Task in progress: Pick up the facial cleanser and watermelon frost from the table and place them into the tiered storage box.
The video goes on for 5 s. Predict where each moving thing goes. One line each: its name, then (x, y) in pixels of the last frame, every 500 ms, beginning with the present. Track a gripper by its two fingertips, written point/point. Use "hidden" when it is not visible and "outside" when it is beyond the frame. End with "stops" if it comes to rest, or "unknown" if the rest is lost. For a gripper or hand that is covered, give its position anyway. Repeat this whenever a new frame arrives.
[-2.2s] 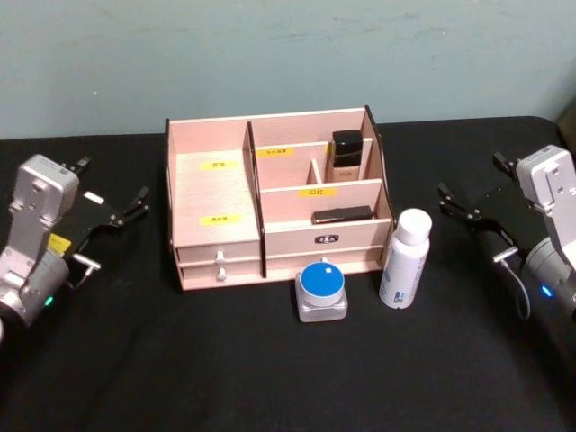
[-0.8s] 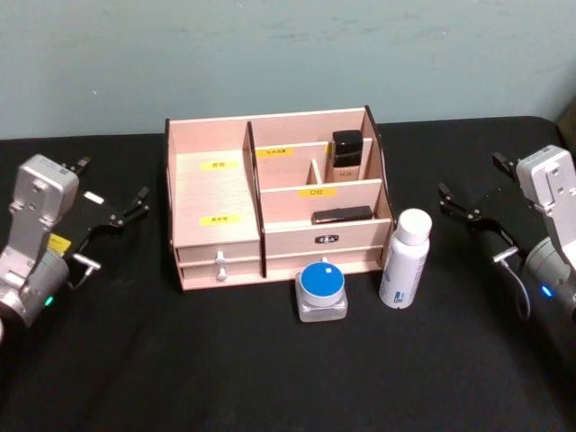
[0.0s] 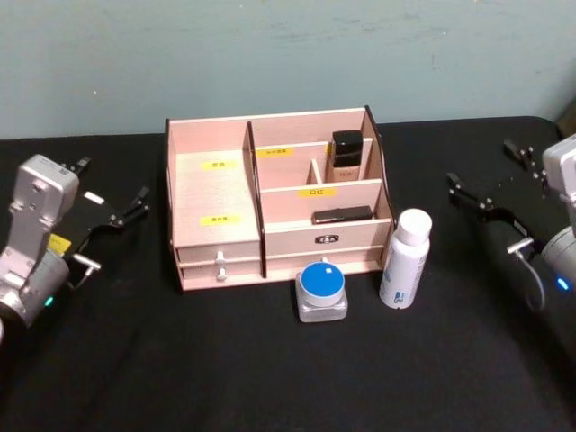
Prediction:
robot's right gripper: (453, 176)/(506, 146) (444, 161)/(498, 127) (418, 203)/(467, 167) (410, 243)/(455, 209) (402, 257)/(445, 225) (391, 253)/(431, 221) (381, 251)/(420, 219) (376, 249)/(414, 217) (379, 246)/(412, 219) (384, 241)/(407, 222) (387, 241)/(409, 222)

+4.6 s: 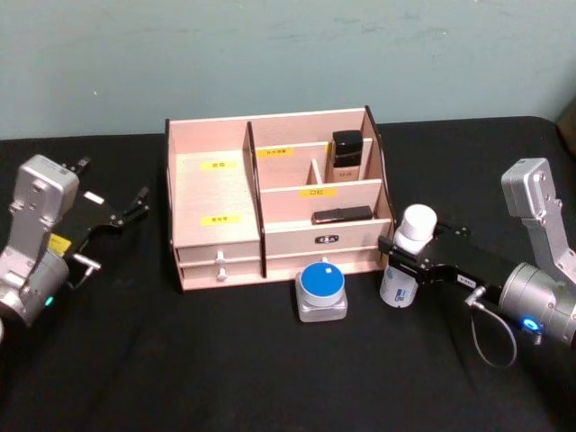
white cleanser bottle: (408, 257) (411, 252) (409, 237) (394, 196) (358, 162) (334, 134) (315, 124) (301, 125) (294, 127) (291, 133) (290, 141)
robot's right gripper: (384, 241)/(407, 222) (387, 240)/(410, 221) (385, 223)/(409, 202) (365, 182)/(389, 157) (331, 150)/(353, 125) (306, 118)/(327, 94) (286, 112)/(305, 89) (276, 114)/(295, 91) (266, 118)/(285, 95) (264, 123)/(282, 100) (263, 133)/(281, 110)

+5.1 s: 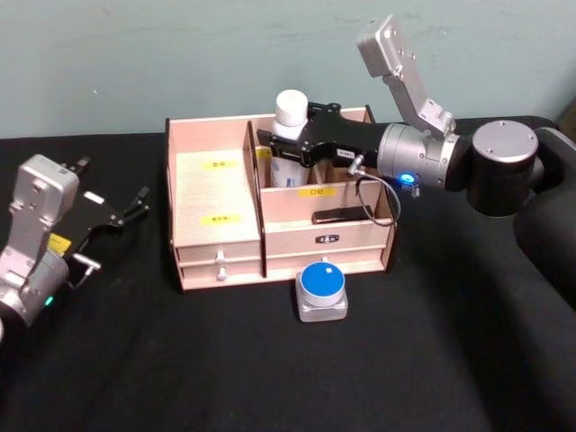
white cleanser bottle: (289, 143) (288, 155) (289, 161) stops
robot's right gripper: (263, 135)/(281, 112) (263, 148)/(280, 126) (265, 156)/(282, 134) (265, 157)/(283, 135) (261, 163)/(288, 128) (267, 155)/(297, 116) (285, 168)/(318, 126) (304, 231)/(337, 187) (313, 289)/(346, 246) (319, 299)/(352, 258) (313, 305)/(346, 265)

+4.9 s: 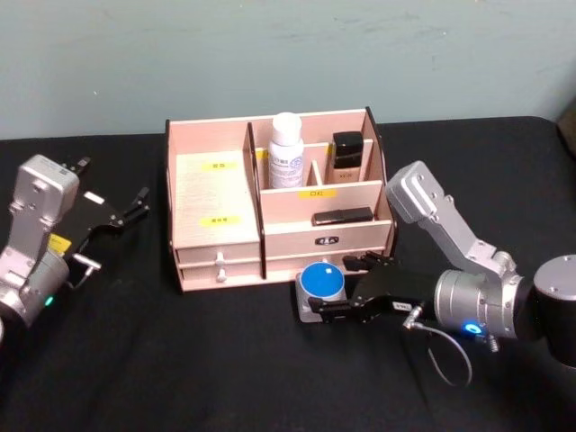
clear jar with blue lid: (321, 293) (321, 293) (321, 293) (321, 293) (321, 293) (320, 294) (312, 280) (288, 251) (255, 219) (236, 201) (228, 194)
robot's right gripper: (315, 303)/(348, 263) (311, 308)/(343, 268) (310, 303)/(341, 262) (304, 306)/(334, 264) (306, 301)/(331, 267) (308, 299)/(330, 269) (304, 286)/(327, 255) (278, 258)/(300, 224) (242, 220)/(263, 185) (224, 206)/(246, 172) (216, 199)/(237, 166)

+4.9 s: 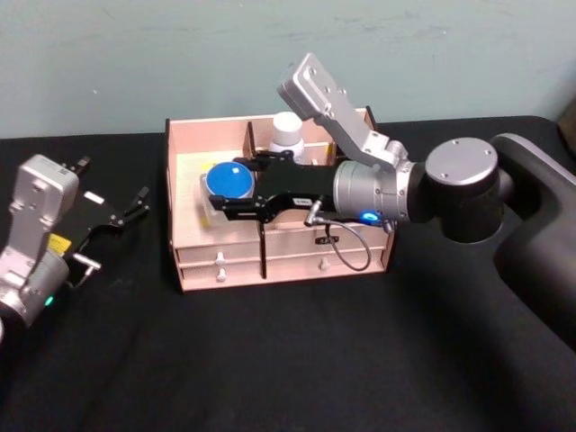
robot's right gripper: (217, 199)/(238, 166) (215, 200)/(235, 167) (213, 200)/(234, 168) (212, 204)/(237, 165) (209, 194)/(238, 147) (231, 173)/(268, 121) (321, 140)/(370, 96) (407, 136)/(463, 102) (441, 154)/(497, 127) (442, 160)/(498, 134) (441, 159)/(497, 133)

